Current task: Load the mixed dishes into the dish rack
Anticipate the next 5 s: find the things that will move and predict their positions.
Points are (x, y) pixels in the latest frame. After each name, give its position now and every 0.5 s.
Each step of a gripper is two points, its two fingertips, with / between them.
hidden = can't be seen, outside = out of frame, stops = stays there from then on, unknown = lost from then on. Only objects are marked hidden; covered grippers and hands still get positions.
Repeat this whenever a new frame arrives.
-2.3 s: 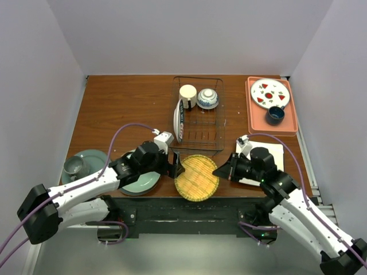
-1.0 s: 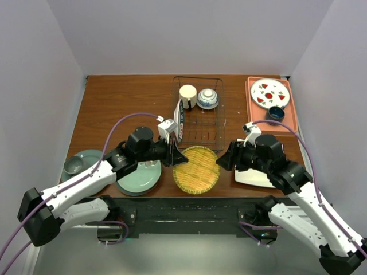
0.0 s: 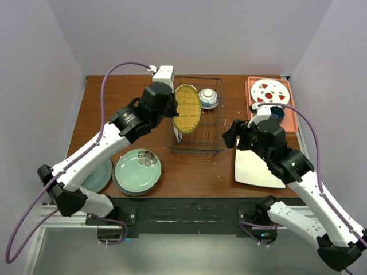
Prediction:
yellow woven plate: (187, 109) (189, 112) hidden hidden (187, 123) stops
robot's left gripper: (175, 103)/(176, 103) (182, 101)/(182, 101) (181, 106)/(182, 106) (184, 113)/(185, 113) (185, 114)/(186, 115) (180, 117)/(185, 118) (178, 114)/(191, 117) (152, 123)/(173, 126) (135, 133)/(156, 133) (131, 138)/(151, 136) (129, 138)/(149, 136)
robot's right gripper: (224, 135)/(239, 133) (225, 141)/(241, 142) (225, 146)/(242, 148) (226, 149)/(242, 151) (226, 150)/(242, 152) (226, 150)/(242, 153) (225, 151)/(244, 154) (211, 153)/(228, 152) (176, 178)/(191, 173) (153, 175)/(169, 172) (154, 172)/(166, 171)

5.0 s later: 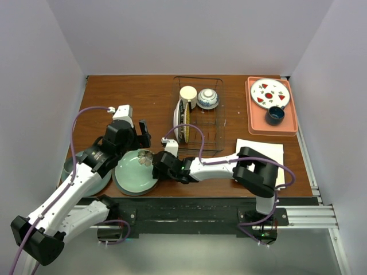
light green flower plate: (138, 171) (140, 171) (144, 172) (150, 173) (156, 176) (157, 178) (157, 180) (156, 181) (154, 178) (157, 178) (166, 180)
robot's left gripper: (129, 138)/(149, 136) (129, 138)/(149, 136) (128, 141)/(148, 139) (128, 149)/(148, 147) (130, 155)/(149, 152) (136, 170)/(152, 166) (136, 173)/(151, 167) (135, 176)/(148, 170) (135, 176)/(139, 174) (137, 175)/(141, 173) (137, 161)/(151, 156)
robot's right gripper: (154, 172)/(166, 171) (161, 171)/(165, 171) (165, 170)/(165, 170) (170, 168)/(171, 168) (174, 169)/(175, 169) (177, 172)/(178, 172) (178, 176)/(179, 176) (177, 176)/(178, 176) (172, 171)/(174, 171) (169, 171)/(170, 171) (176, 170)/(178, 170)

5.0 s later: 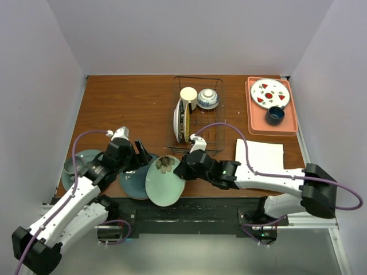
light green flower plate: (166, 181) (171, 165) (182, 151) (191, 149) (192, 149) (185, 144) (180, 133) (183, 116) (193, 108) (193, 114) hidden
robot's left gripper: (137, 163)/(151, 158) (146, 144)/(160, 146) (158, 141)/(169, 146) (164, 140)/(173, 146) (165, 140)/(173, 145) (175, 148)/(175, 148) (165, 134)/(166, 135) (168, 114)/(170, 114) (181, 106)/(183, 107) (182, 110)/(185, 111) (185, 116)/(187, 116)
robot's right gripper: (175, 171)/(177, 171) (183, 154)/(185, 153) (194, 142)/(196, 142) (204, 141)/(206, 141) (207, 140)/(209, 140) (203, 141)/(204, 140) (208, 136)/(224, 140) (221, 136)/(239, 142) (223, 138)/(242, 145) (225, 140)/(243, 148) (225, 141)/(243, 149)

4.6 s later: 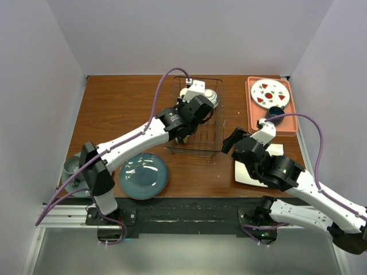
light green flower plate: (193, 116) hidden hidden hidden hidden (189, 124) hidden (188, 123) stops
robot's left gripper: (183, 111)/(185, 112) (186, 118)/(188, 118) (186, 118)/(188, 119) (186, 119)/(188, 119) (183, 124)/(189, 125) (180, 123)/(191, 125) (173, 117)/(191, 120) (143, 127)/(165, 128) (136, 136)/(157, 136) (134, 142)/(153, 140) (133, 142)/(152, 140)
robot's right gripper: (225, 140)/(243, 148) (225, 142)/(243, 149) (226, 142)/(244, 150) (226, 143)/(244, 150) (227, 143)/(244, 151) (227, 143)/(245, 151) (221, 144)/(241, 150) (187, 159)/(204, 157) (167, 179)/(181, 176) (156, 180)/(167, 180) (163, 178)/(164, 178)

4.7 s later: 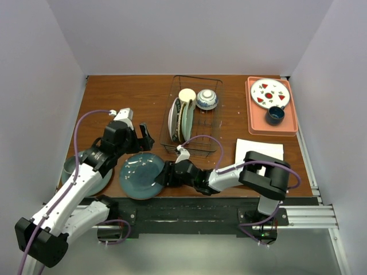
dark teal plate: (143, 176) (146, 177) (149, 178) (152, 178) (156, 174) (163, 164) (179, 151) (185, 147) (184, 147) (179, 147) (175, 124)
robot's left gripper: (134, 143)/(153, 141) (133, 142)/(152, 139) (131, 143)/(150, 141) (127, 139)/(146, 137) (127, 138)/(147, 137) (131, 134)/(150, 137) (143, 134)/(159, 139) (159, 139)/(169, 147) (167, 143)/(169, 145) (166, 145)/(167, 145) (155, 125)/(156, 125)
robot's right gripper: (155, 179)/(164, 179) (164, 178)/(164, 178) (169, 178)/(169, 178) (171, 175)/(172, 175) (172, 168)/(173, 168) (184, 159)/(184, 159) (202, 148)/(203, 148) (212, 146)/(212, 146) (210, 147)/(210, 147) (211, 143)/(221, 143) (217, 137)/(236, 142)

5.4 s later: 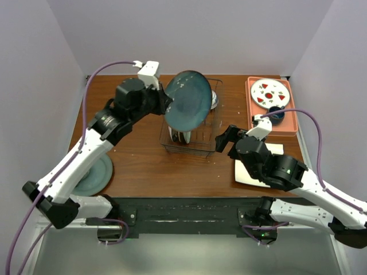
light green flower plate: (188, 122) (188, 122) (188, 122) (187, 122) (185, 122) (183, 122) (181, 123) (181, 123) hidden hidden (178, 121)
dark teal plate: (188, 101) (191, 107) (197, 114) hidden hidden hidden (190, 124) (190, 124) hidden hidden (186, 123)
white plate with dark rim: (174, 119) (174, 119) (174, 119) (174, 119) (173, 119) (172, 119) (170, 119) (170, 119) (169, 118) stops
robot's left gripper: (169, 98)/(170, 98) (178, 102)/(179, 102) (188, 105)/(189, 106) (186, 108)/(187, 108) (187, 113)/(188, 113) (187, 115)/(188, 115) (185, 120)/(192, 122) (182, 118)/(194, 121) (179, 118)/(192, 120) (171, 115)/(187, 117) (169, 114)/(188, 117)
robot's right gripper: (217, 137)/(238, 142) (219, 138)/(240, 144) (220, 137)/(240, 144) (220, 137)/(240, 144) (223, 137)/(243, 145) (226, 138)/(246, 146) stops

